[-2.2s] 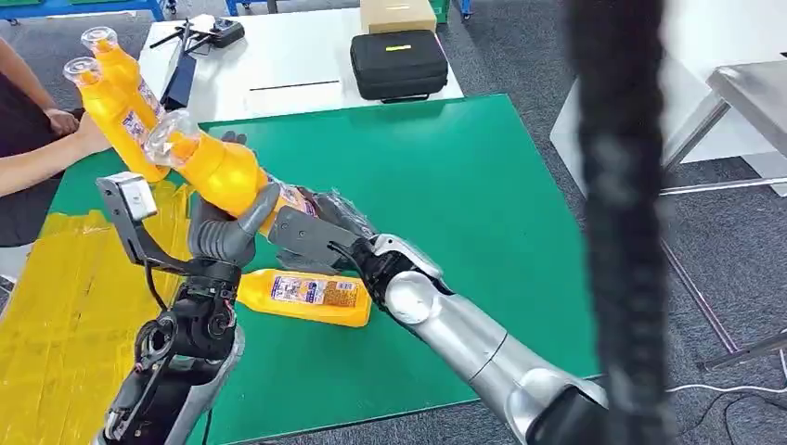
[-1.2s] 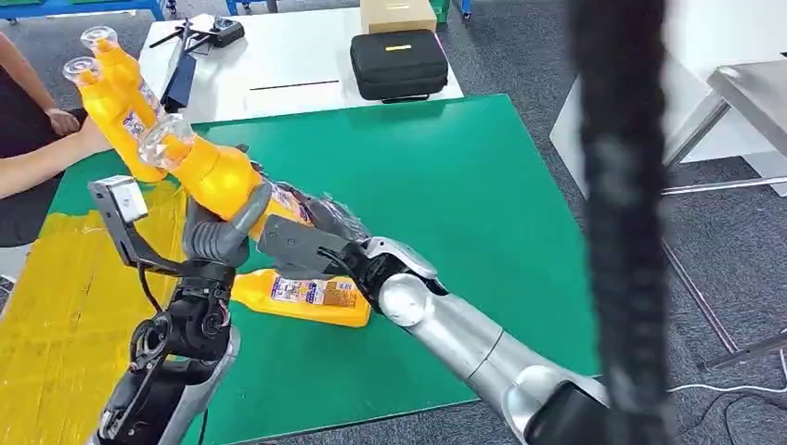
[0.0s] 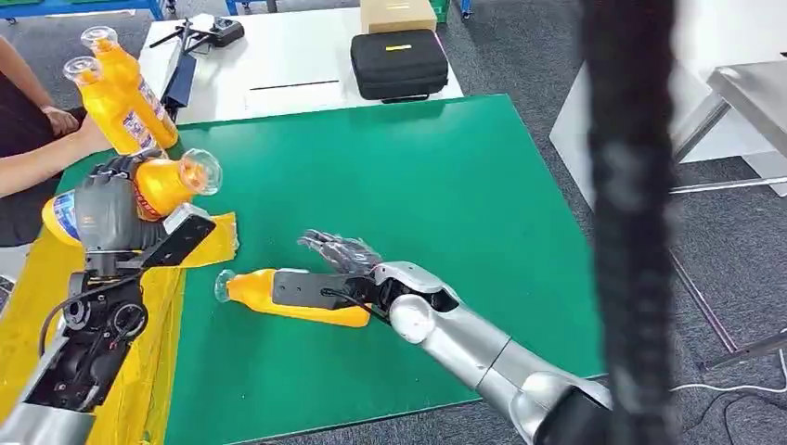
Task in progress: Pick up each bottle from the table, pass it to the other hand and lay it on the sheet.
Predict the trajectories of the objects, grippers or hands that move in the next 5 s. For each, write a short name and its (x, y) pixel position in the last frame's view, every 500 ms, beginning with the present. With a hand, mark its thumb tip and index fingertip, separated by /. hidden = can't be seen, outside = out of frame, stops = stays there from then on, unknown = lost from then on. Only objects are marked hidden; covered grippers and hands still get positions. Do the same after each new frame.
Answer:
orange detergent bottle: (128, 198) (170, 268) (174, 272) (176, 273) (176, 273) (117, 268) (68, 259) (56, 133) (89, 102) stops
orange detergent bottle: (299, 296) (303, 297) (309, 300) (312, 301) (312, 301) (315, 307) (311, 311) (311, 311) (340, 212) (372, 167) (329, 149)
left robot hand: (157, 219)/(153, 154) (184, 285)/(200, 237) (193, 284)/(208, 234) (194, 273)/(207, 224) (150, 243)/(153, 188) (106, 205)/(108, 151) (69, 188)/(96, 144) (70, 184)/(103, 148) (104, 203)/(109, 178) (163, 213)/(145, 185) (230, 209)/(221, 162)
right robot hand: (300, 284)/(296, 240) (299, 286)/(293, 243) (301, 297)/(296, 252) (308, 317)/(306, 266) (317, 343)/(318, 280) (330, 343)/(339, 284) (320, 341)/(333, 286) (321, 339)/(335, 286) (354, 282)/(376, 220) (371, 242)/(408, 180) (340, 225)/(370, 155)
person's right hand: (93, 116)/(119, 133) (92, 116)/(116, 130) (82, 113)/(103, 123) (84, 173)/(96, 188) (96, 238)/(98, 270) (37, 246)/(43, 285) outside (70, 136)/(93, 149) (89, 121)/(106, 137) (74, 107)/(93, 119) (88, 116)/(112, 132)

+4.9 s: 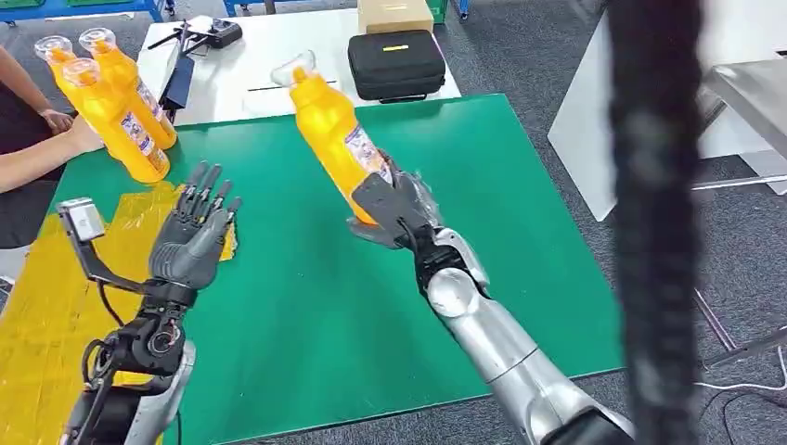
orange detergent bottle: (341, 148) (284, 156) (225, 203) (224, 216) (224, 216) (225, 218) (175, 197) (173, 228) (171, 260) (170, 275) (171, 278)
left robot hand: (225, 213)/(219, 166) (252, 197)/(231, 146) (235, 192)/(200, 145) (247, 202)/(229, 160) (246, 199)/(232, 170) (251, 202)/(234, 170) (216, 186)/(178, 144) (206, 230)/(190, 185) (195, 274)/(202, 226) (189, 290)/(199, 240) (187, 280)/(190, 228)
right robot hand: (348, 222)/(380, 154) (309, 234)/(331, 162) (264, 263)/(273, 195) (262, 275)/(271, 202) (261, 274)/(269, 200) (264, 278)/(272, 203) (295, 309)/(289, 238) (300, 295)/(299, 230) (305, 282)/(309, 221) (347, 261)/(353, 207) (406, 236)/(411, 191)
person's right hand: (89, 116)/(112, 132) (86, 116)/(112, 132) (86, 116)/(112, 132) (86, 116)/(112, 132) (86, 116)/(112, 132) (86, 116)/(112, 132) (84, 114)/(109, 130) (83, 113)/(108, 129) (82, 112)/(107, 128) (77, 109)/(103, 125) (65, 115)/(90, 132)

